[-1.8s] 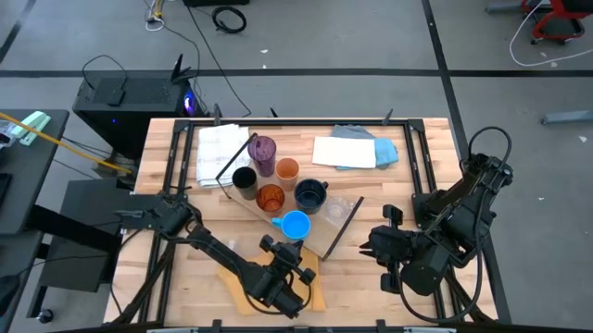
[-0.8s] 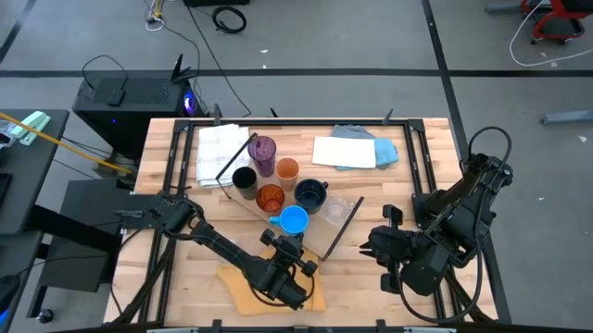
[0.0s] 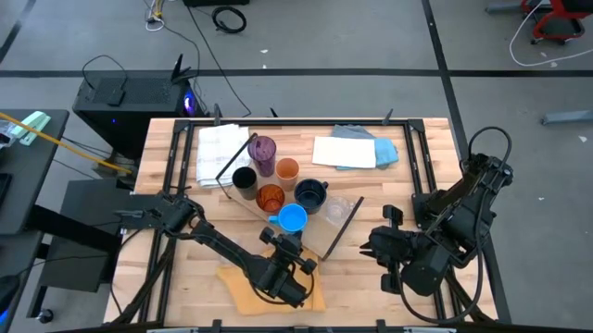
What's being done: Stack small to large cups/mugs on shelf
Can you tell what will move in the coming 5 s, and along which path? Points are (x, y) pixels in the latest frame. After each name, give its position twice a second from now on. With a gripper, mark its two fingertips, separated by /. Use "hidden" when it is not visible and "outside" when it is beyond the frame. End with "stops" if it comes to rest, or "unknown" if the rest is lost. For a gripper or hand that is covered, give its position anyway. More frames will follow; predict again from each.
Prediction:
robot's left gripper: (301, 230)/(302, 231) (300, 234)/(301, 235) (294, 252)/(296, 254) (255, 262)/(265, 270) (273, 283)/(279, 288) outside outside (280, 330)/(279, 330) (239, 255)/(239, 256) (229, 251)/(229, 251) (215, 236)/(216, 236)
robot's right gripper: (361, 252)/(361, 248) (363, 255)/(363, 251) (363, 255)/(363, 251) (363, 256)/(363, 251) (361, 255)/(361, 251) (358, 260)/(358, 256) (357, 271)/(358, 267) (352, 275)/(353, 271) (351, 276)/(352, 272) (345, 267)/(345, 263) (340, 262)/(340, 258)

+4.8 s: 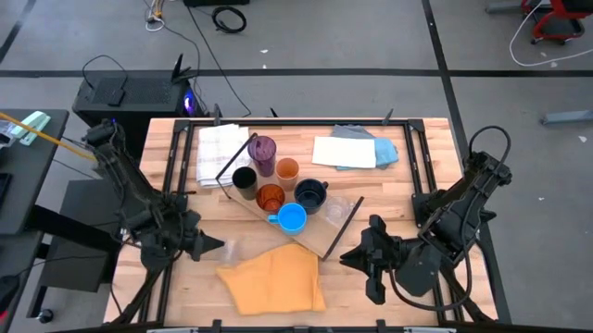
robot's left gripper: (225, 245)/(225, 246) (206, 234)/(209, 235) (207, 244)/(220, 244) (214, 242)/(232, 248) (214, 242)/(232, 249) (210, 246)/(228, 257) (213, 247)/(231, 256) (214, 245)/(235, 250) (217, 254)/(237, 261) stops
robot's right gripper: (341, 263)/(341, 258) (340, 262)/(340, 257) (340, 265)/(340, 257) (338, 265)/(338, 251) (334, 261)/(337, 247) (332, 258)/(335, 245) (333, 258)/(335, 244) (334, 262)/(336, 248) stops

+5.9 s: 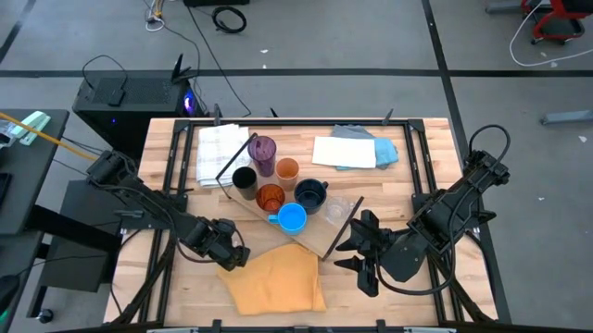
clear plastic cup: hidden hidden (237, 242) (248, 238) (267, 230) (280, 243) (292, 242) (304, 240) (312, 240) stops
robot's left gripper: (222, 252)/(241, 259) (223, 252)/(240, 259) (232, 244)/(247, 249) (254, 237)/(263, 247) (265, 216)/(271, 237) (276, 231)/(283, 254) (301, 234)/(309, 257) (304, 228)/(311, 251) (308, 232)/(316, 253) (309, 230)/(318, 250) (311, 226)/(320, 247)
robot's right gripper: (335, 263)/(337, 250) (335, 263)/(337, 250) (335, 263)/(337, 250) (335, 263)/(337, 249) (336, 262)/(338, 249) (336, 248)/(340, 236) (335, 240)/(339, 228) stops

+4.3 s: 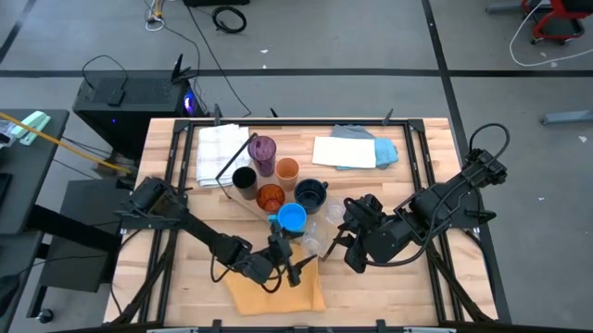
robot's left gripper: (308, 234)/(317, 255) (311, 225)/(320, 245) (312, 228)/(321, 249) (313, 230)/(322, 250) (312, 229)/(322, 248) (311, 228)/(321, 248) (312, 228)/(323, 248) (311, 230)/(322, 252) (306, 234)/(317, 255) (298, 255)/(307, 278) (281, 246)/(285, 267)

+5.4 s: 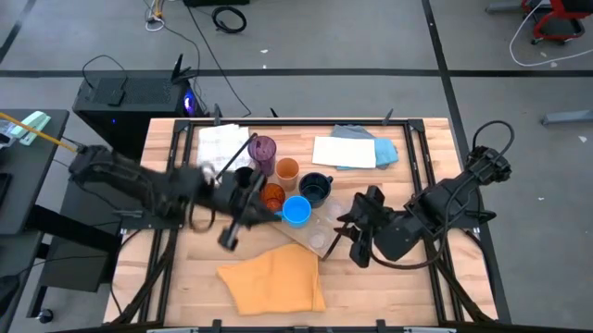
robot's left gripper: (281, 223)/(281, 225) (237, 167)/(236, 167) (170, 165)/(170, 165) (205, 185)/(205, 185) (233, 203)/(233, 203) (234, 207)/(234, 207) (236, 200)/(236, 200) (228, 215)/(228, 215) (228, 211)/(228, 211) (238, 187)/(238, 187) (238, 190)/(238, 190)

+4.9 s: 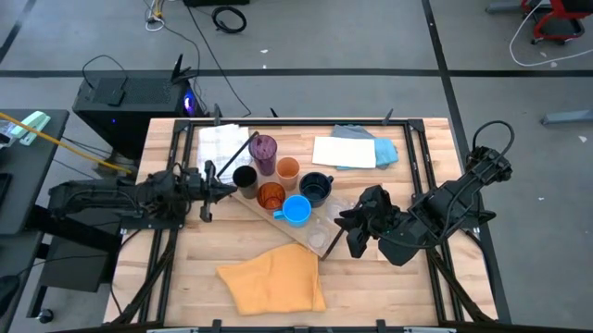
robot's left gripper: (238, 189)/(238, 189) (232, 183)/(232, 183) (219, 183)/(219, 183) (212, 184)/(212, 184) (230, 194)/(230, 194) stops
robot's right gripper: (335, 220)/(340, 214) (335, 220)/(340, 214) (335, 220)/(340, 214) (335, 220)/(340, 214) (335, 219)/(340, 213) (334, 217)/(339, 210) (356, 207)/(360, 199) (335, 217)/(334, 214) (383, 170)/(383, 170) (412, 167)/(412, 167) (407, 167)/(407, 167)

